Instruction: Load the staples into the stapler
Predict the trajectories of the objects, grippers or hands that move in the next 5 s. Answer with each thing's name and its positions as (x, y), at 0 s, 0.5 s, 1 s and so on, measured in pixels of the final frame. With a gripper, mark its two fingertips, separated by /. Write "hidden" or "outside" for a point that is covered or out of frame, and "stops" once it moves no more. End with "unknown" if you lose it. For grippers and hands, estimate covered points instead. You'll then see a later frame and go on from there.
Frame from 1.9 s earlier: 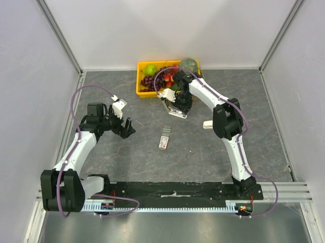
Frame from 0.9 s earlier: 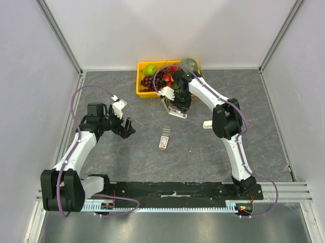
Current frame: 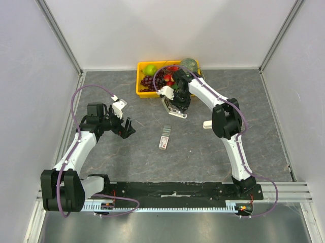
small silver staple strip: hidden hidden (182, 112) (182, 112) (182, 112) (182, 112) (183, 110) (185, 113) (188, 128) (186, 140) (188, 140)
robot's right gripper: (182, 112)/(183, 111) (182, 112)/(183, 111) (182, 114)/(183, 112) (182, 113)/(182, 113) (183, 113)/(184, 112) (183, 112)/(183, 112) (182, 110)/(182, 110) (185, 111)/(185, 110) (187, 131)/(187, 131) (185, 142)/(185, 141) (188, 141)/(188, 140)

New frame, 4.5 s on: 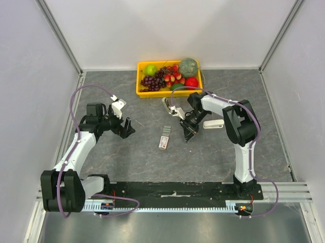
robot's right gripper: (185, 142)/(185, 141) (187, 141)/(188, 140) (188, 139)/(189, 137) (192, 140)/(192, 139) (192, 140)/(192, 138) (188, 135)/(188, 133) (187, 136)/(187, 134) (187, 134)/(188, 132) (189, 135)/(190, 133) stops

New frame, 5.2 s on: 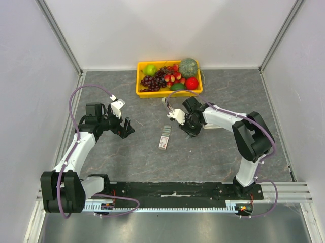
robot's right gripper: (191, 136)/(192, 134) (189, 136)/(190, 133) (189, 135)/(190, 132) (189, 135)/(190, 133) (189, 136)/(190, 134) (189, 134)/(190, 132) (188, 138)/(189, 135) (187, 139)/(188, 136) (188, 137)/(189, 135) (187, 138)/(188, 136) (185, 138)/(186, 137)

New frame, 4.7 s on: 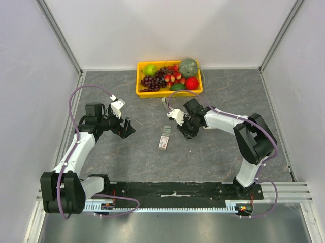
small silver staple strip: (186, 139) (184, 139) (185, 140) (184, 138) (183, 136) (183, 135) stops
robot's right gripper: (186, 138)/(187, 136) (185, 138)/(185, 138) (186, 138)/(186, 137) (186, 139)/(187, 137) (185, 136)/(185, 134) (183, 135)/(184, 132) (184, 130)/(185, 128) (185, 130)/(186, 129) (182, 135)/(183, 134) (183, 133)/(184, 132) (184, 133)/(186, 132)

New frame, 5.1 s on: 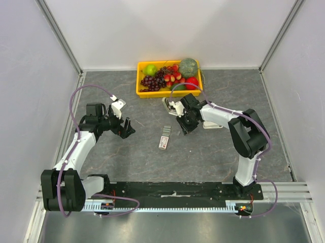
robot's right gripper: (184, 134)/(186, 133) (181, 132)/(183, 131) (179, 131)/(181, 129) (175, 135)/(177, 133) (177, 133)/(177, 133) (181, 129)/(181, 129) (184, 137)/(184, 133) (178, 135)/(176, 132) (179, 140)/(176, 139) (178, 141)/(177, 141) (175, 137)/(175, 137)

